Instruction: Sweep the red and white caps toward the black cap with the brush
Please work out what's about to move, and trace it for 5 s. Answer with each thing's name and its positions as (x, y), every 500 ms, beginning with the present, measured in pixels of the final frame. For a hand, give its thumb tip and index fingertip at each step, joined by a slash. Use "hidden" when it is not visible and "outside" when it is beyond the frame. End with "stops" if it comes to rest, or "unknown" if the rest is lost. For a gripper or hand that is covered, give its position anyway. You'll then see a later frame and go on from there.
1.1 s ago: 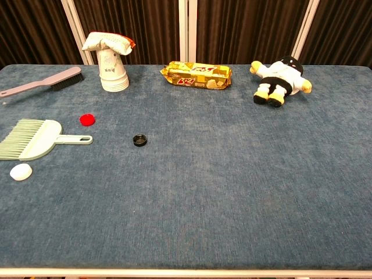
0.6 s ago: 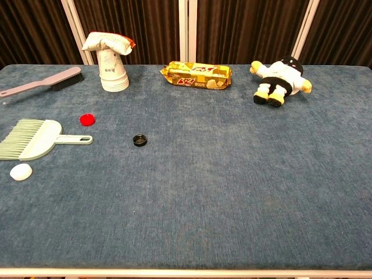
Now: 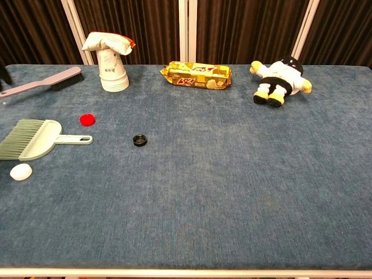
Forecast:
pale green hand brush: (38, 139) (38, 139) (38, 139) (39, 140) (40, 139) (48, 116) (64, 94) (93, 104) (128, 117) (135, 112) (71, 104)
red bottle cap: (87, 120) (87, 120) (87, 120) (87, 120) (87, 120) (87, 120) (87, 120) (100, 122) (131, 128) (155, 132) (155, 132)
black bottle cap: (140, 140) (140, 140) (140, 140) (140, 140) (140, 140) (140, 140) (140, 140) (140, 140) (140, 140) (148, 143) (148, 143)
five-fingered robot hand: outside (44, 140)/(50, 119) (62, 151)/(65, 133) (65, 148)/(64, 135) (68, 143)/(66, 131) (74, 111)/(70, 99) (85, 82)/(81, 72) (111, 89)/(108, 82) (149, 101)/(145, 95) (153, 96)/(150, 89) (88, 86)/(84, 78)

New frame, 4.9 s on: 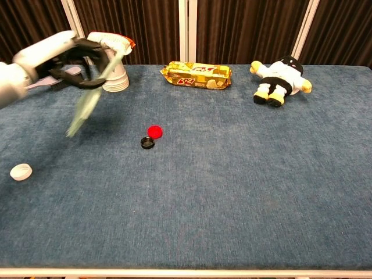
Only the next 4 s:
pale green hand brush: (91, 98) (18, 123) (6, 141) (39, 145) (92, 139) (135, 129) (131, 101) (55, 109) (60, 139)
white bottle cap: (21, 172) (21, 172) (21, 172) (42, 166) hidden hidden (142, 142) stops
black bottle cap: (148, 143) (148, 143) (148, 143) (148, 143) (148, 143) (148, 143) (156, 142) stops
five-fingered robot hand: (105, 81)/(102, 73) (40, 102)/(35, 93) (23, 119)/(13, 113) (59, 122)/(49, 116) (115, 118)/(106, 111) (159, 111)/(149, 105) (152, 84)/(143, 76) (81, 100)/(77, 85) (52, 129)/(62, 98)

